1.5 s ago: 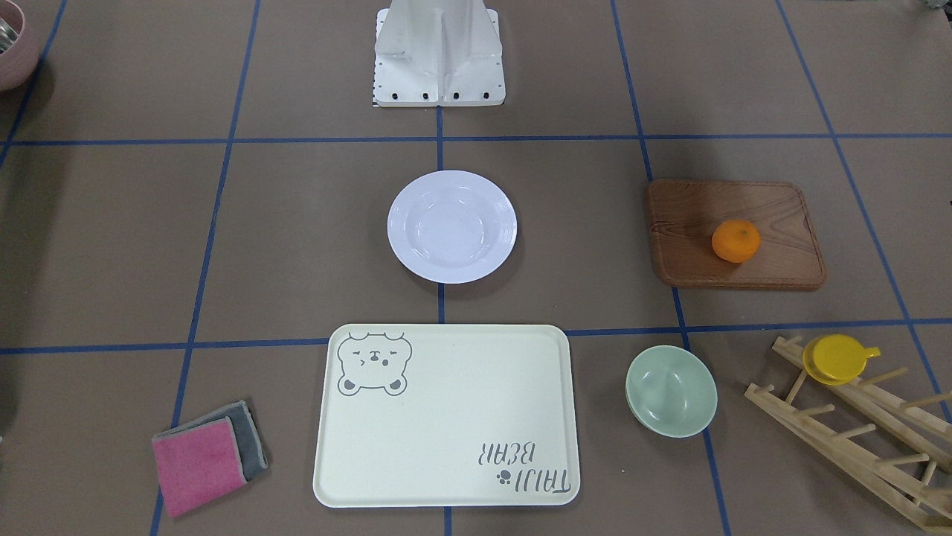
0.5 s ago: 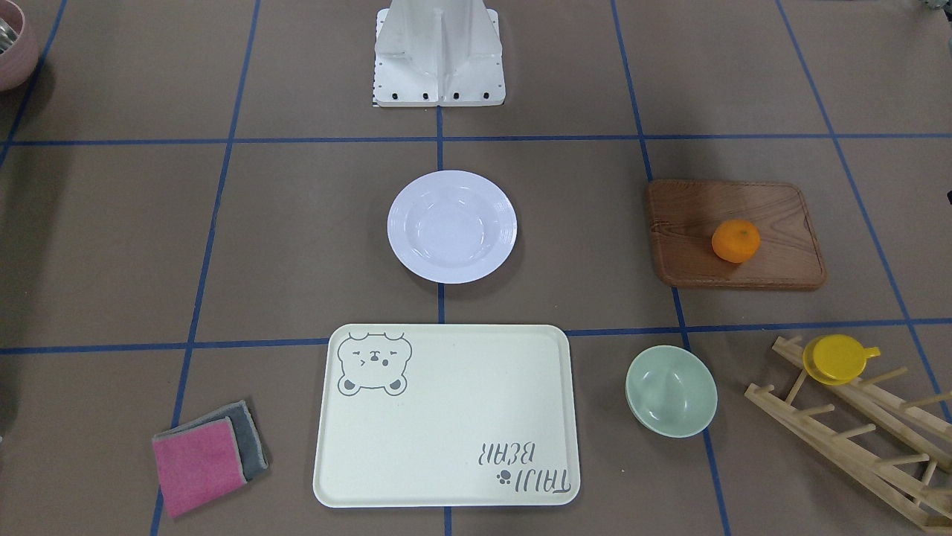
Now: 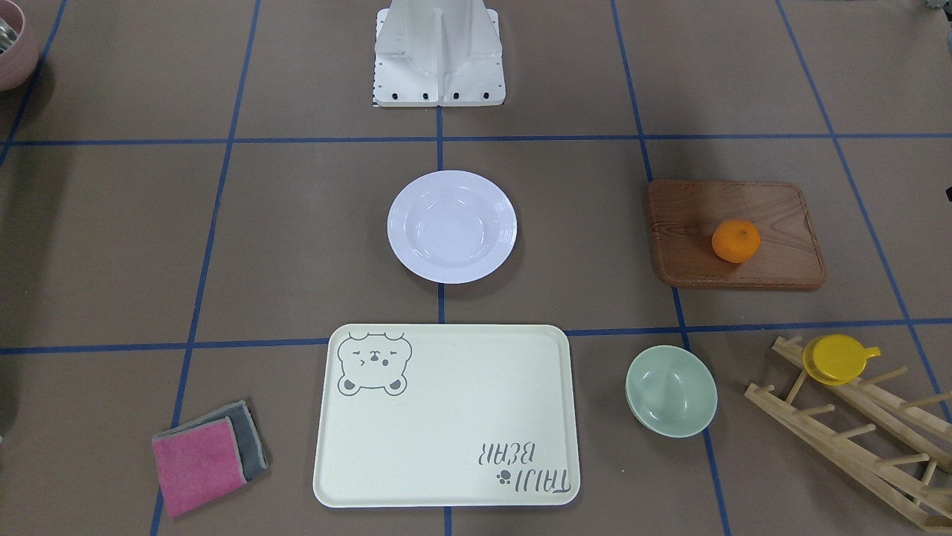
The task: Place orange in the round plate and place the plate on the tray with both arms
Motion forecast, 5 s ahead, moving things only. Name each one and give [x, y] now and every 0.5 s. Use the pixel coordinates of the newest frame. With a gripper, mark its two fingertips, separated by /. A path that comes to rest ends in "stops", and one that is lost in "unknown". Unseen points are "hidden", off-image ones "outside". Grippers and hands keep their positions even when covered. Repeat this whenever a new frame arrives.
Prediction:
orange: [735, 241] [735, 241] [735, 241] [735, 241] [735, 241] [735, 241] [735, 241] [735, 241] [735, 241] [735, 241] [685, 231]
robot's left gripper: outside/[951, 198] outside/[951, 198] outside/[951, 199] outside/[950, 200] [911, 238]/[856, 220] [799, 253]/[746, 238] [770, 245]/[719, 230] [765, 244]/[716, 229] [761, 245]/[712, 230] [760, 249]/[713, 235] [741, 242]/[702, 230]

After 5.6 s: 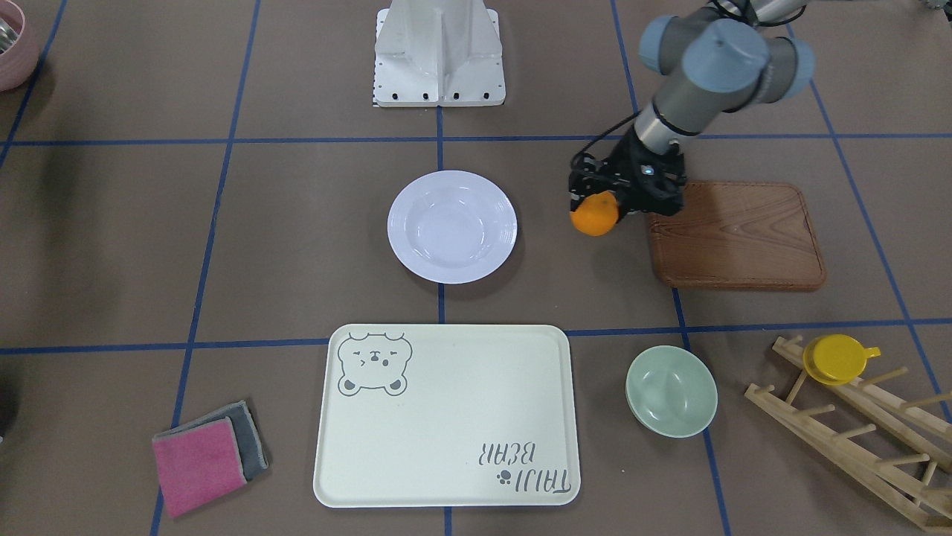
orange: [593, 213] [486, 197] [453, 212] [446, 217] stops
robot's left gripper: [615, 220]/[576, 210] [504, 199]/[463, 192] [469, 218]/[430, 214] [463, 221]/[425, 217] [469, 223]/[421, 217] [473, 213]/[421, 205] [514, 219]/[460, 212] [558, 234]/[503, 226] [600, 242]/[544, 234] [640, 250]/[583, 242] [652, 253]/[595, 246]
robot's right gripper: outside outside outside outside outside [36, 224]/outside [122, 242]/[67, 265] [193, 239]/[145, 255] [265, 220]/[225, 235] [329, 206]/[297, 219] [364, 195]/[336, 205]

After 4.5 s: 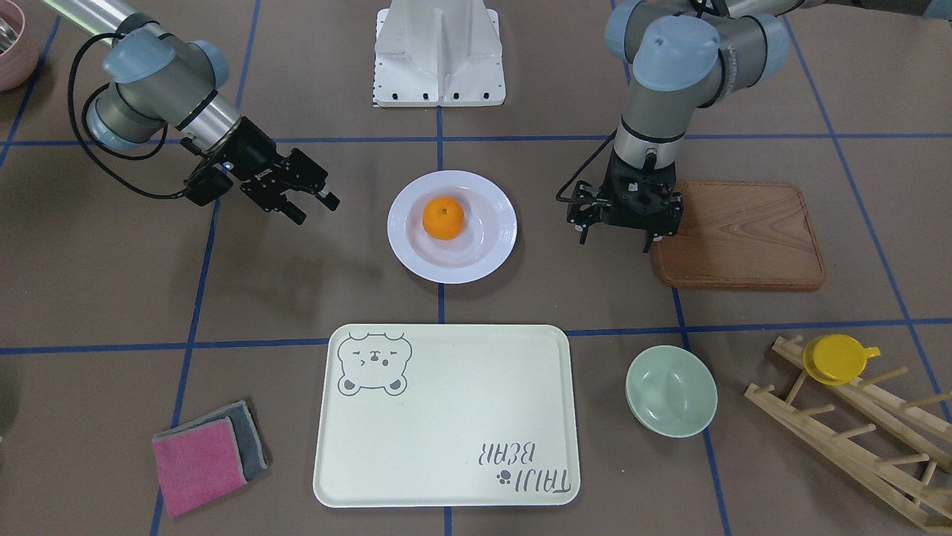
orange: [443, 217] [443, 217] [443, 217] [443, 217] [443, 217] [443, 217] [443, 217] [444, 217] [446, 217] [456, 240] [470, 268]
white round plate: [452, 226] [452, 226] [452, 226] [452, 226] [452, 226] [452, 226] [452, 226] [453, 226] [455, 226] [452, 241] [448, 261]
robot's left gripper: [641, 251]/[584, 243] [652, 253]/[595, 246] [655, 253]/[598, 246] [655, 253]/[598, 246] [656, 253]/[599, 246] [656, 253]/[599, 246] [656, 252]/[598, 245] [656, 252]/[599, 245] [662, 249]/[604, 242] [668, 244]/[611, 237] [673, 245]/[615, 238]
robot's right gripper: [332, 205]/[301, 218] [365, 194]/[337, 204] [396, 188]/[369, 199] [399, 195]/[377, 203] [397, 202]/[379, 208] [392, 204]/[378, 210] [392, 202]/[378, 209] [402, 203]/[388, 210] [403, 205]/[398, 208] [406, 200]/[405, 200] [390, 234]/[390, 234]

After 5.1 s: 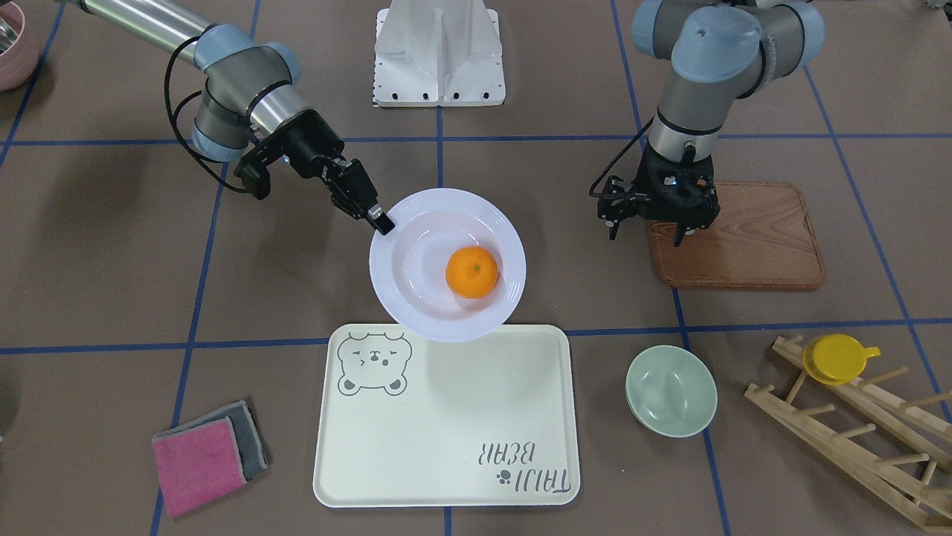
orange: [472, 272] [469, 369] [469, 407] stops
white round plate: [448, 264] [449, 356] [450, 394] [451, 399] [452, 404] stops
robot's left gripper: [674, 244]/[616, 238] [678, 240]/[619, 233] [677, 236]/[617, 229] [687, 240]/[626, 231] [788, 256]/[720, 237] outside/[874, 248] outside/[918, 244] outside/[927, 241] outside outside outside
robot's right gripper: [389, 245]/[389, 246] [399, 328]/[399, 327] [414, 357]/[414, 357] [410, 347]/[407, 344] [385, 311]/[372, 307] [318, 317]/[281, 322] [152, 332]/[96, 352] [1, 296]/outside outside outside outside

